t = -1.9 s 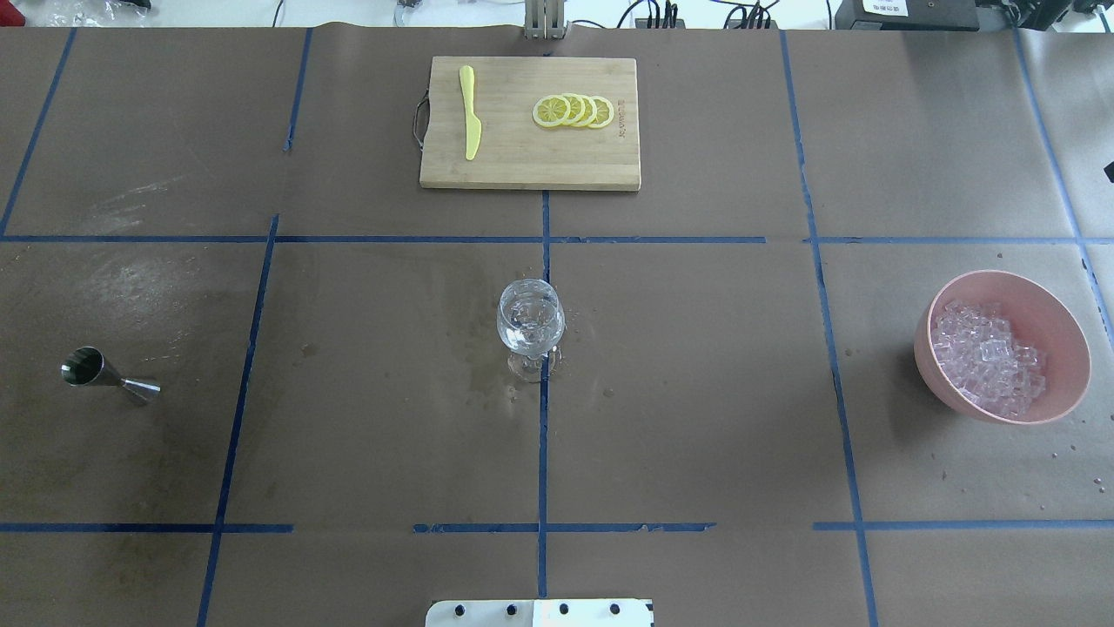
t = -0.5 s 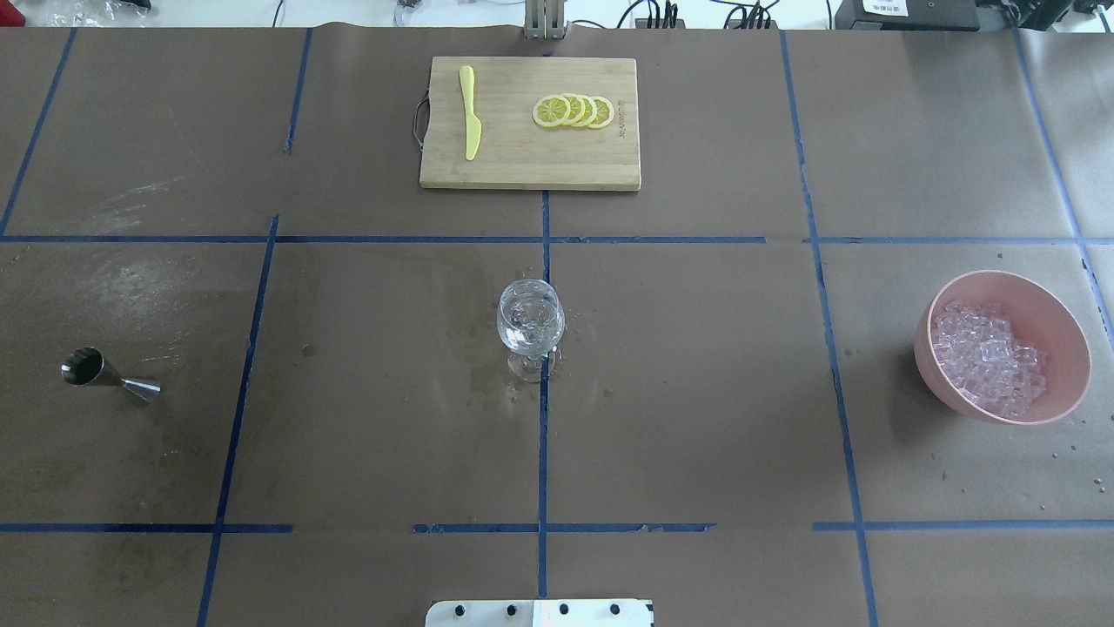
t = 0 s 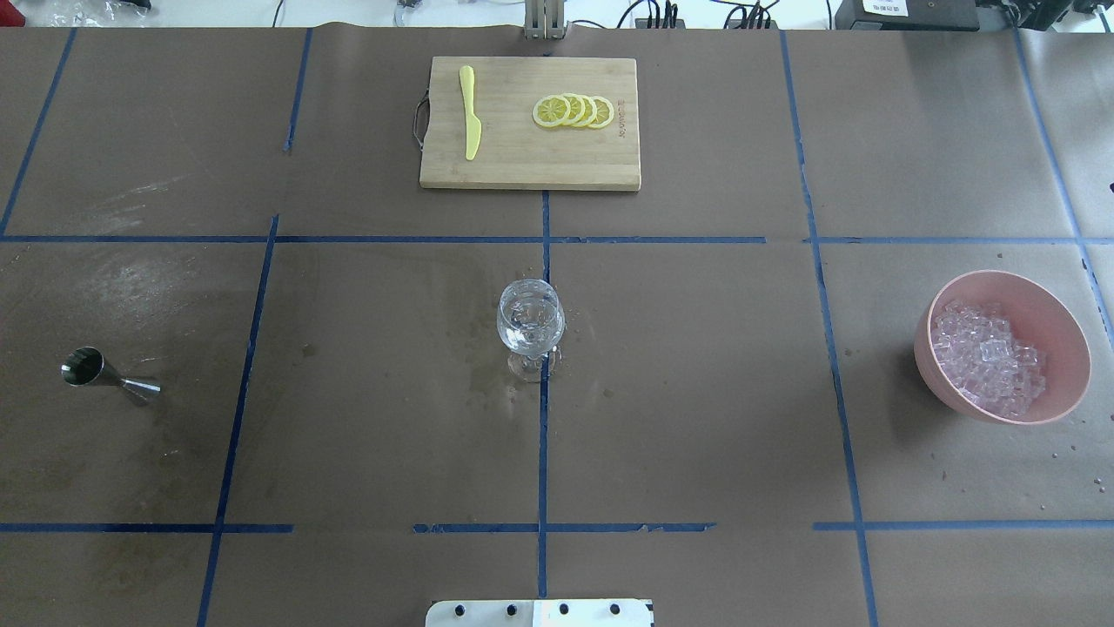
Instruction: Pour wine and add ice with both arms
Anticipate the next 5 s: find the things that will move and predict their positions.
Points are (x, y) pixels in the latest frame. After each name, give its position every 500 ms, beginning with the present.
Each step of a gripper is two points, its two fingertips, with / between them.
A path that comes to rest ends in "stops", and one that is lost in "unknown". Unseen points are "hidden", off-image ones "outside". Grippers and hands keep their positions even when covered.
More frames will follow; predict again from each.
robot's left gripper: outside outside/(34, 215) outside/(56, 261) outside/(49, 327) (3, 384)/(62, 396) (32, 411)/(96, 417) (53, 416)/(120, 415) (54, 399)/(123, 396) (52, 395)/(125, 393) (63, 380)/(134, 376) (56, 362)/(129, 358)
robot's right gripper: outside (1106, 196)/outside (1081, 196)/outside (1070, 200)/outside (1067, 198)/outside (1060, 199)/outside (1052, 203)/(1111, 190) stops

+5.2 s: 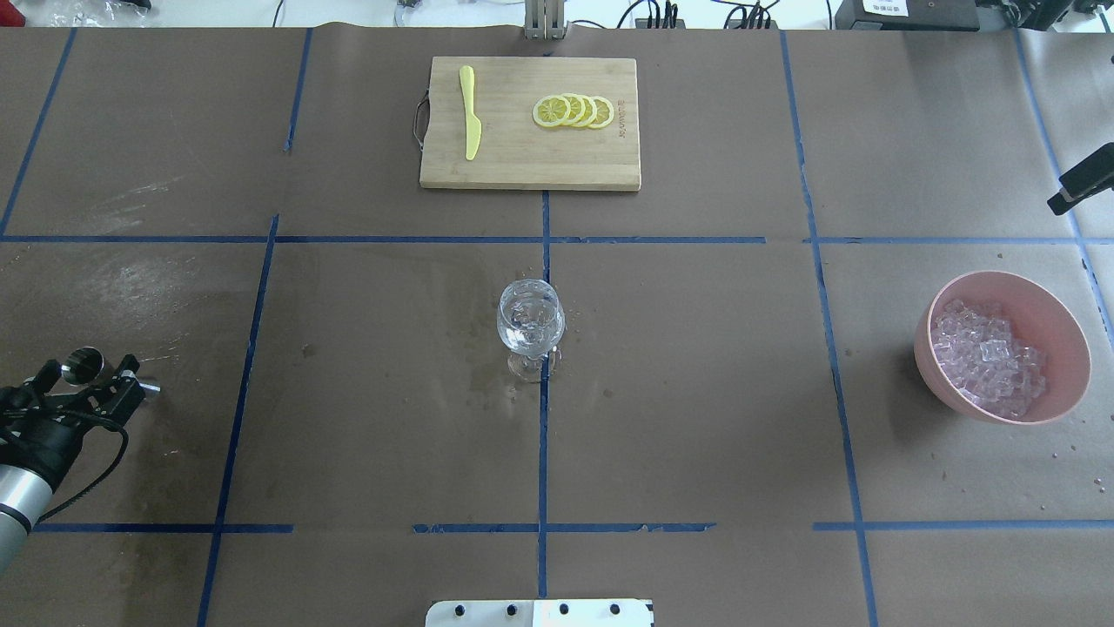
steel jigger: (108, 374) (108, 374) (108, 374) (108, 374) (108, 374) (108, 374) (105, 372) (108, 363) (111, 354) (196, 334) (280, 308)
robot's left gripper: (62, 362)/(134, 358) (70, 364)/(141, 361) (84, 376)/(146, 374) (99, 379)/(145, 378) (102, 378)/(143, 377) (103, 377)/(139, 376) (112, 372)/(128, 372) (108, 363)/(124, 363) (126, 350)/(142, 350) (209, 332)/(226, 334) (288, 303)/(306, 307)

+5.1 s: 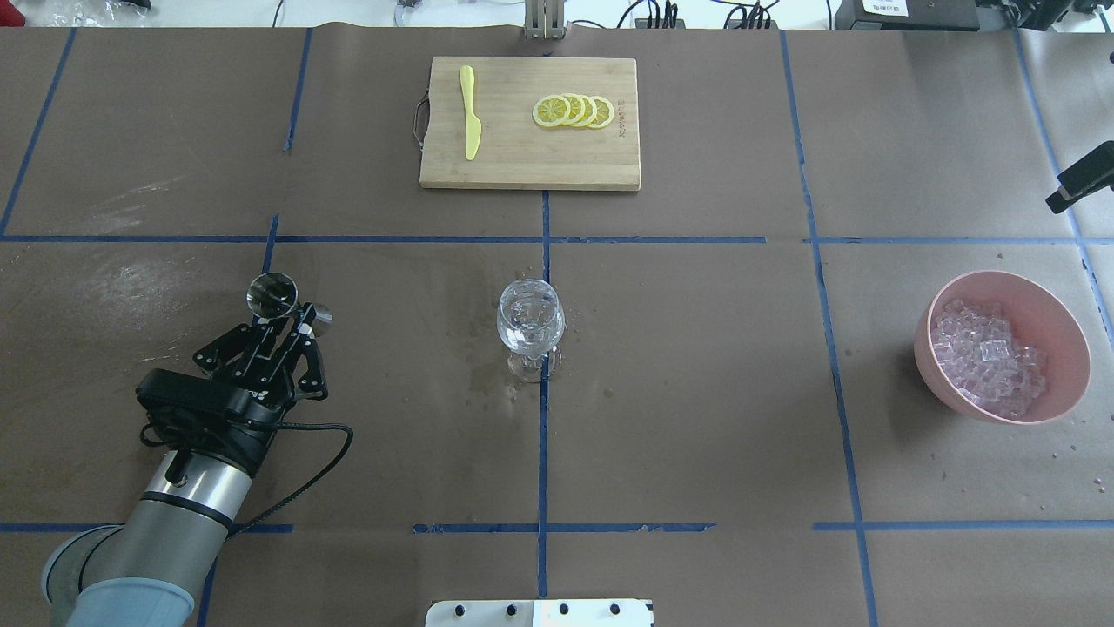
steel jigger: (287, 305) (343, 292) (380, 285) (406, 274) (429, 262) (457, 268) (472, 278) stops
robot's left gripper: (293, 301)/(311, 305) (348, 291)/(366, 298) (383, 282)/(400, 291) (416, 272)/(432, 281) (431, 257)/(445, 268) (448, 275)/(461, 289) (459, 284)/(471, 299) (468, 284)/(478, 300) (464, 278)/(472, 294) stops

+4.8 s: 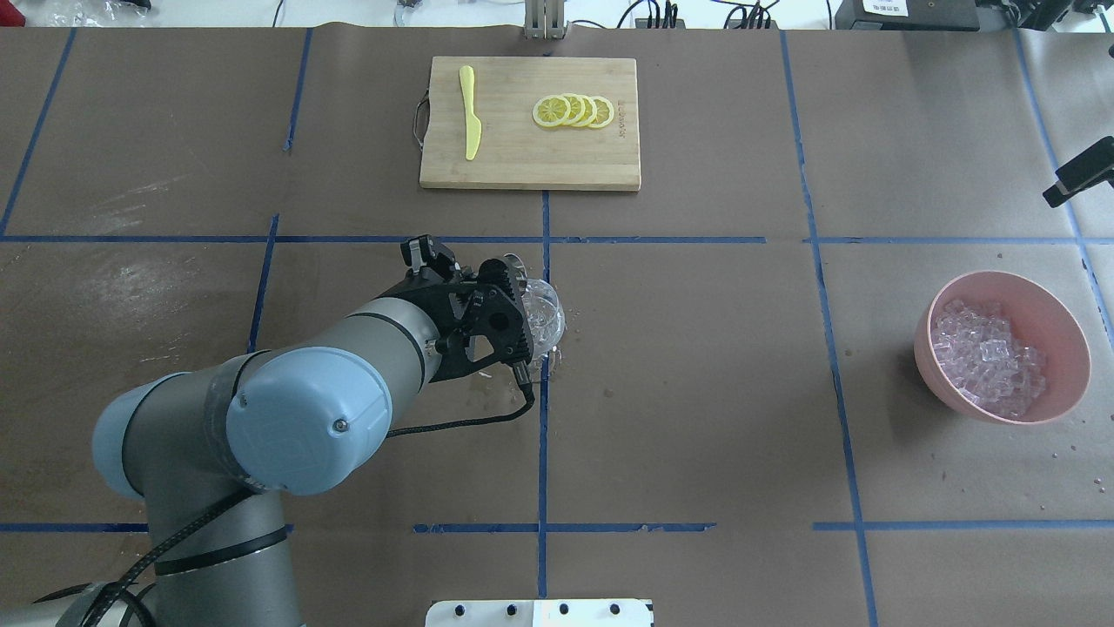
steel jigger: (479, 277) (475, 277) (473, 276) (472, 274) (471, 264) (471, 251) (470, 239) (428, 242) (385, 245) (324, 254) (214, 279)
robot's left gripper: (468, 272)/(472, 290) (464, 272)/(466, 290) (468, 267)/(467, 285) (465, 263)/(462, 281) (475, 261)/(471, 279) (477, 255)/(472, 273) (464, 231)/(462, 250) (437, 232)/(445, 250) (395, 245)/(409, 259) (312, 271)/(326, 283) (199, 304)/(213, 313)

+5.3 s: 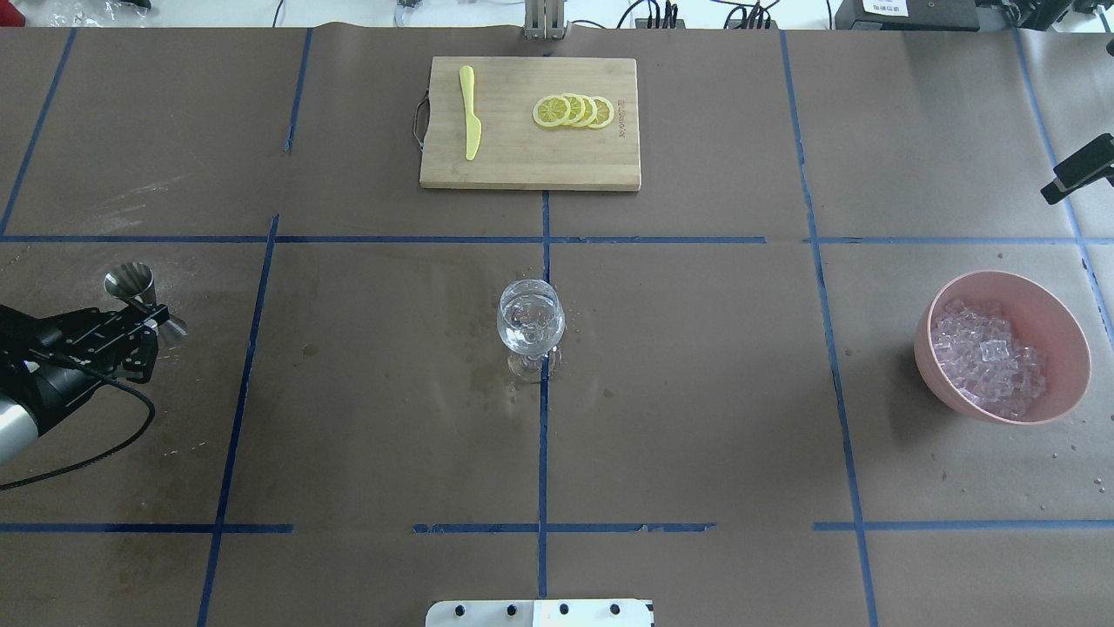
steel jigger: (143, 296) (124, 302) (106, 309) (97, 318) (106, 330) (109, 337) (112, 340) (114, 344) stops
robot's left gripper: (154, 303)/(168, 309) (128, 303)/(142, 305) (108, 303)/(122, 305) (109, 319)/(123, 321) (118, 331)/(133, 334) (120, 338)/(135, 340) (122, 342)/(137, 344) (125, 345)/(140, 347) (127, 347)/(141, 349) (124, 348)/(145, 351) (107, 348)/(152, 356)

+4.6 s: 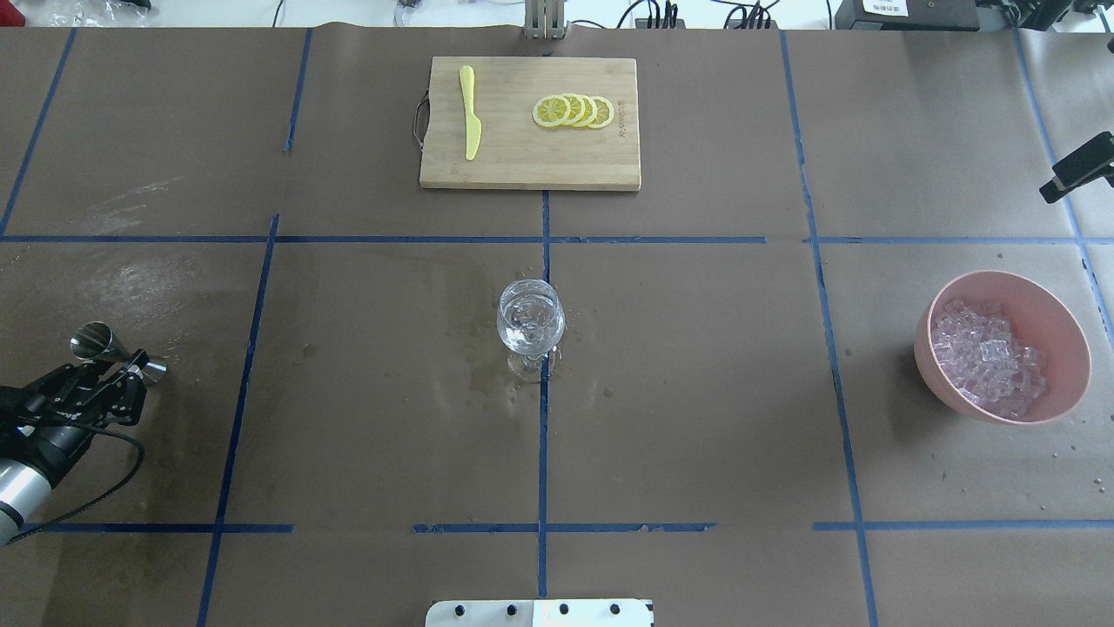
robot's left gripper: (120, 348)/(149, 353) (100, 349)/(153, 360) (99, 373)/(161, 392) (51, 407)/(112, 432) outside/(20, 445) outside outside outside outside stops
robot's right gripper: (1046, 197)/(1105, 182) (1046, 197)/(1105, 182) (1045, 196)/(1103, 182) (1042, 197)/(1101, 183) (1017, 194)/(1078, 183) (978, 206)/(1046, 196) (985, 268)/(1053, 259) (971, 326)/(1037, 322) (980, 350)/(1036, 349) (968, 344)/(1021, 342) (972, 346)/(1016, 344)

